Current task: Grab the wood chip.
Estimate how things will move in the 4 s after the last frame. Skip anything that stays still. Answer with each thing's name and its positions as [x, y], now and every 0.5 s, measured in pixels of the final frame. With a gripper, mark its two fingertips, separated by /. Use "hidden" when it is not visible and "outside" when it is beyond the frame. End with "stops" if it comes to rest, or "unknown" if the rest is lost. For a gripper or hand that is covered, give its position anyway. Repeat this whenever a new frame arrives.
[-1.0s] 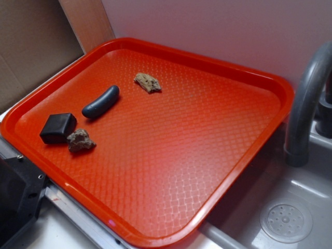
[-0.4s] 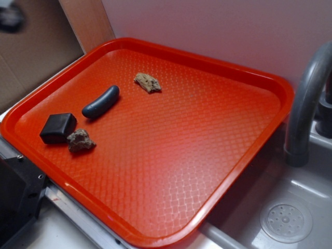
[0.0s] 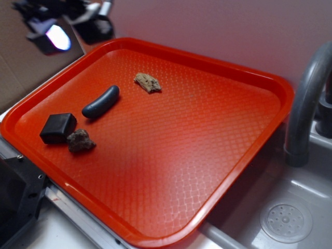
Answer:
tan wood chip: [148, 83] [148, 83] [147, 81] [145, 78] [146, 77] [147, 77] [144, 77] [142, 77] [128, 80]
robot's right gripper: [54, 37]/[88, 29] [111, 68]/[145, 61] [114, 71]/[148, 64] [129, 79]/[161, 71] [138, 78]/[170, 68] [137, 78]/[169, 70] [143, 79]/[168, 75] [149, 79]/[165, 77] [148, 81]/[164, 78]

